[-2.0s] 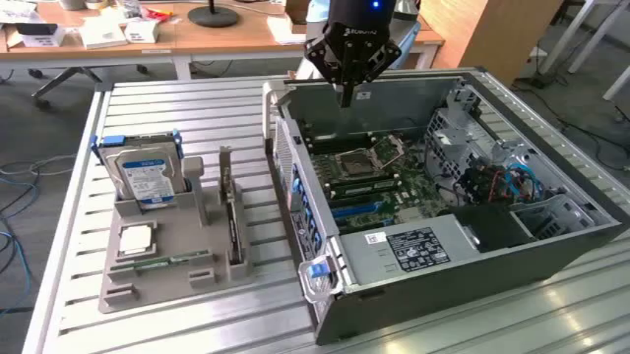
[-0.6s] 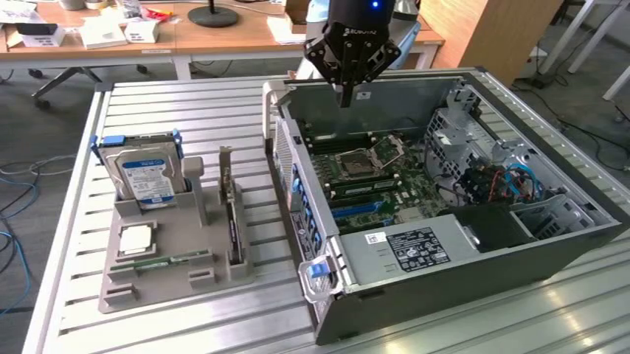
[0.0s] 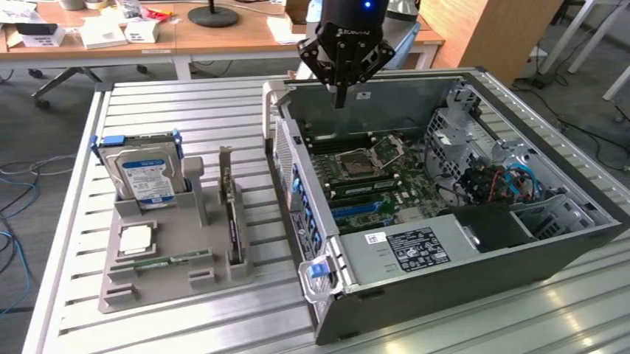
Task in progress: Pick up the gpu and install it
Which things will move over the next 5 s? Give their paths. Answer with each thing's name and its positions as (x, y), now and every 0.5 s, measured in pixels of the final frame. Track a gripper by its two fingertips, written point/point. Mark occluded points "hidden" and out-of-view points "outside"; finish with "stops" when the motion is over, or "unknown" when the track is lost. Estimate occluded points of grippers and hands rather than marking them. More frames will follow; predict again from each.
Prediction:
gripper: (337, 104)/(337, 104) (332, 105)/(332, 105) (326, 106)/(326, 106) (320, 107)/(319, 107) (314, 108)/(313, 108) (308, 108)/(307, 108) (302, 109)/(301, 109) (296, 110)/(296, 110) (292, 110)/(291, 110) (288, 111)/(287, 111) (282, 112)/(282, 112)

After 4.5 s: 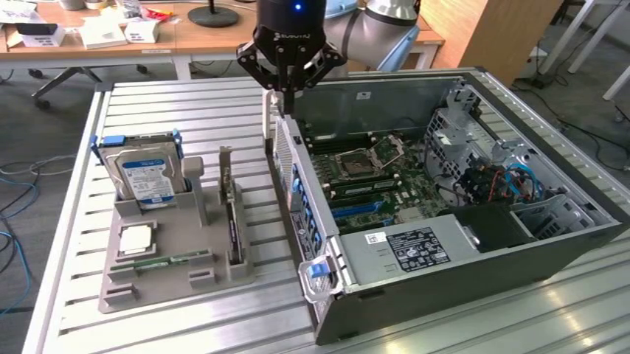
gripper: (288, 111)/(287, 111) (282, 112)/(282, 112) (275, 112)/(275, 113) (267, 114)/(266, 114) (258, 115)/(257, 115) (248, 116)/(248, 116) (239, 118)/(239, 118) (232, 119)/(231, 119) stops

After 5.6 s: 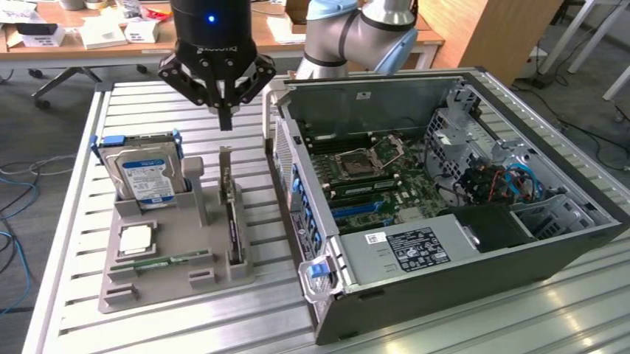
gripper: (227, 127)/(226, 127) (226, 133)/(226, 133) (225, 138)/(225, 138) (225, 142)/(224, 142) (224, 145)/(223, 145) (224, 149)/(223, 149) (224, 149)/(223, 149) (224, 149)/(223, 149) (224, 149)/(223, 149) (232, 149)/(215, 150) (239, 147)/(207, 149)

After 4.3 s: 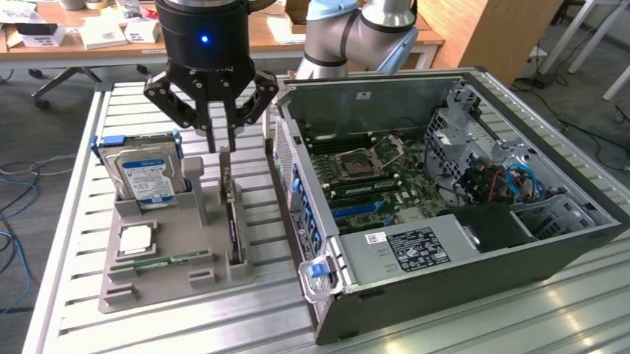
gripper: (229, 149)/(218, 150) (236, 148)/(210, 150) (239, 148)/(207, 150) (239, 153)/(208, 155) (240, 158)/(209, 160) (240, 163)/(210, 165) (241, 168)/(211, 170) (241, 173)/(212, 175) (242, 177)/(213, 180) (242, 182)/(214, 184) (243, 186)/(215, 189)

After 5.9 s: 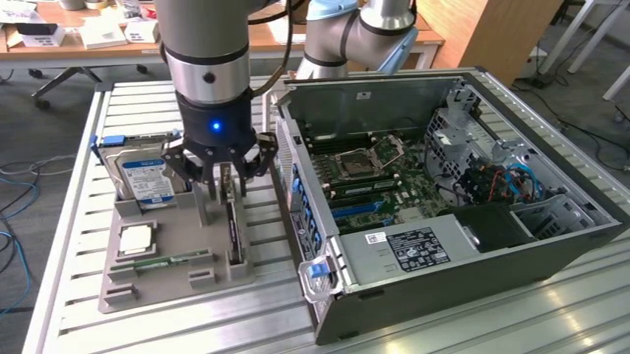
gripper: (243, 193)/(216, 196) (244, 197)/(217, 200) (244, 201)/(218, 204) (244, 205)/(218, 208) (245, 208)/(219, 211) (245, 212)/(219, 215) (245, 212)/(219, 215) (245, 215)/(220, 218) stops

